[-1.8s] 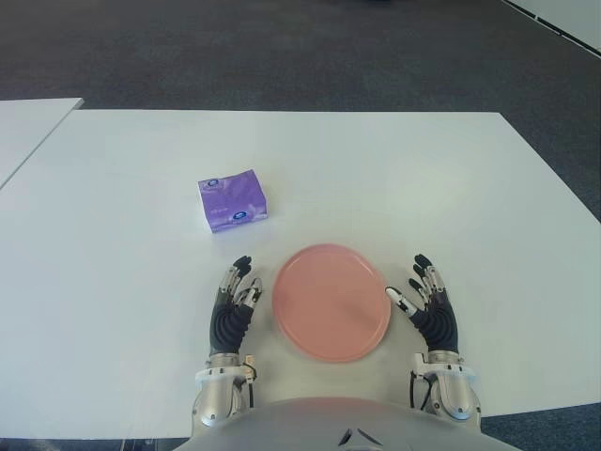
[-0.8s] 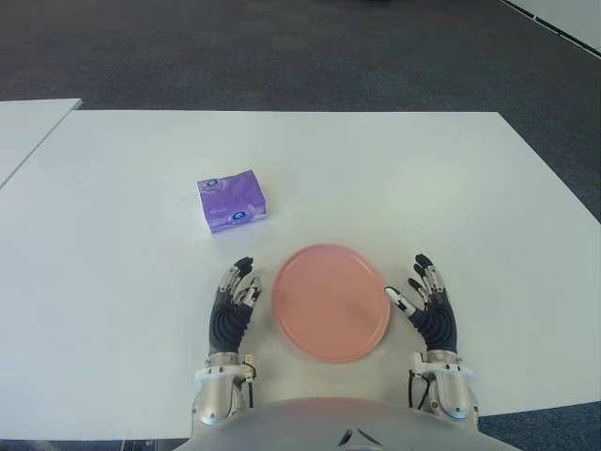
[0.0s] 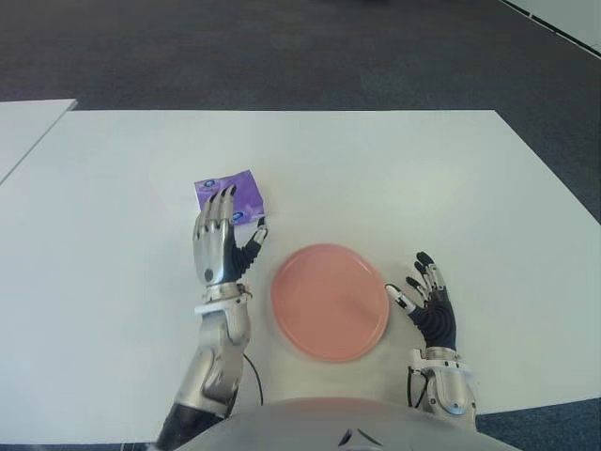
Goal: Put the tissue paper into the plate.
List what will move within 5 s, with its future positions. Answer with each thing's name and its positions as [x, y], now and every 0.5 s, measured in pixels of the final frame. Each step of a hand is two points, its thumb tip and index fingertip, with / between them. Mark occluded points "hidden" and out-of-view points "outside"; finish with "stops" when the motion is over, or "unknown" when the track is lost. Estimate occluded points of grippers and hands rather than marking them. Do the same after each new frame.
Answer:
hand on the left: [263, 218]/[235, 185] [274, 213]/[246, 174] [283, 208]/[255, 164] [285, 208]/[259, 164] [284, 205]/[258, 160] [283, 202]/[257, 160] [282, 200]/[256, 160] [280, 200]/[254, 159] [278, 201]/[254, 161] [273, 200]/[249, 160] [270, 200]/[243, 163]

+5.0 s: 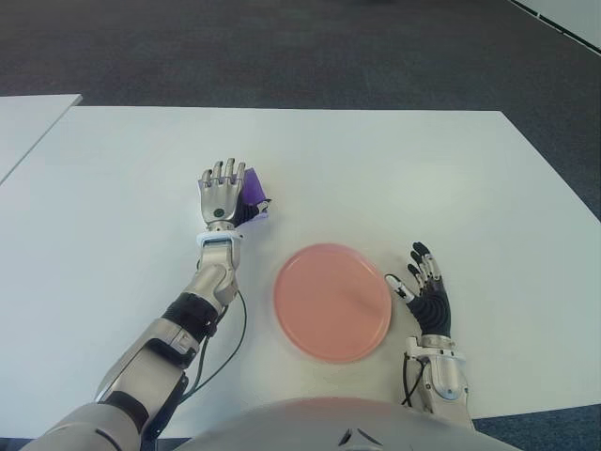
hand on the left: [270, 200]/[243, 163] [271, 200]/[241, 165] [275, 199]/[243, 164] [278, 198]/[245, 163] [281, 194]/[248, 160] [281, 192]/[245, 160] [280, 191]/[243, 161] [279, 193]/[242, 163] [278, 199]/[242, 168] [276, 201]/[244, 169] [275, 204]/[244, 170]

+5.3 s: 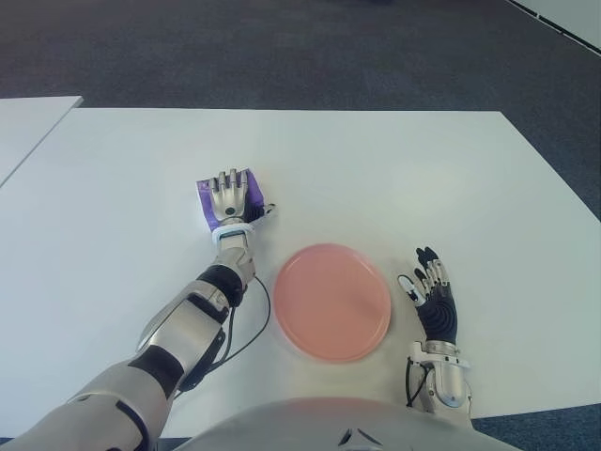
purple tissue pack: [231, 200] [231, 200] [233, 198] [233, 198] [233, 199] [237, 205] [240, 207] [241, 207] [243, 207] [237, 199] [233, 182]
hand on the left: [274, 206]/[244, 171] [274, 206]/[244, 172] [276, 204]/[245, 172] [276, 203]/[245, 171] [273, 206]/[247, 172] [277, 212]/[252, 176] [280, 215]/[256, 178] [281, 216]/[259, 178] [282, 217]/[263, 178] [277, 213]/[261, 172] [276, 199]/[261, 154]
hand on the right: [399, 276]/[418, 248] [402, 279]/[420, 251] [402, 279]/[421, 252] [403, 278]/[422, 252] [402, 279]/[423, 252] [404, 280]/[426, 252] [405, 280]/[429, 252] [406, 279]/[431, 251] [407, 279]/[433, 249] [408, 277]/[435, 247] [413, 272]/[436, 248]

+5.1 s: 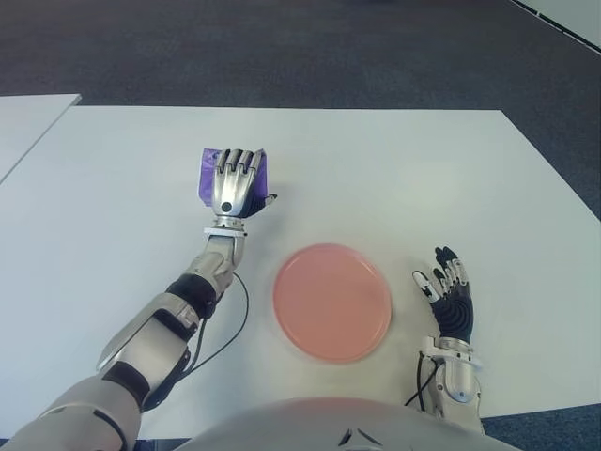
purple tissue pack: [233, 179] [233, 172] [235, 172] [264, 184] [298, 213] [310, 239] [309, 252] [308, 265] [314, 276] [324, 287] [334, 298]
hand on the left: [276, 195]/[261, 150] [278, 190]/[263, 144] [284, 192]/[269, 143] [315, 211]/[303, 156] [347, 251]/[341, 190] [357, 283]/[355, 220] [355, 296]/[353, 233] [354, 310]/[351, 246] [358, 314]/[352, 245] [366, 312]/[356, 236] [374, 311]/[360, 226]
hand on the right: [414, 272]/[437, 248] [412, 272]/[433, 249] [411, 274]/[432, 252] [410, 275]/[432, 252] [407, 275]/[430, 252] [402, 274]/[424, 251] [397, 273]/[420, 250] [391, 273]/[415, 249] [386, 272]/[413, 247] [382, 272]/[413, 245] [377, 272]/[412, 242]

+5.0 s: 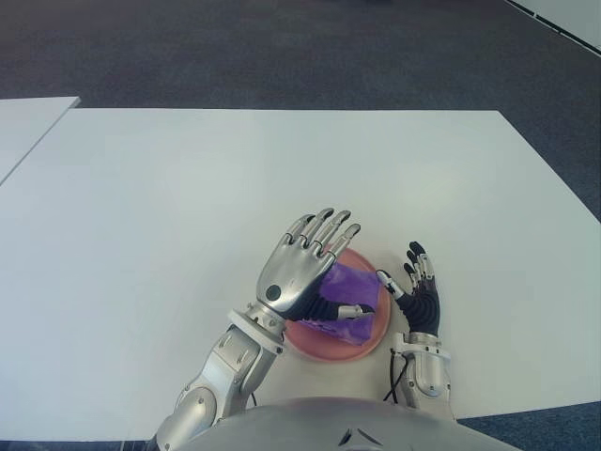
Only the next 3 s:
hand on the left: [374, 311]/[360, 226] [374, 309]/[359, 224] [367, 293]/[350, 217] [331, 236]/[310, 199] [303, 249]/[289, 218] [274, 262]/[268, 237] [251, 272]/[252, 253]

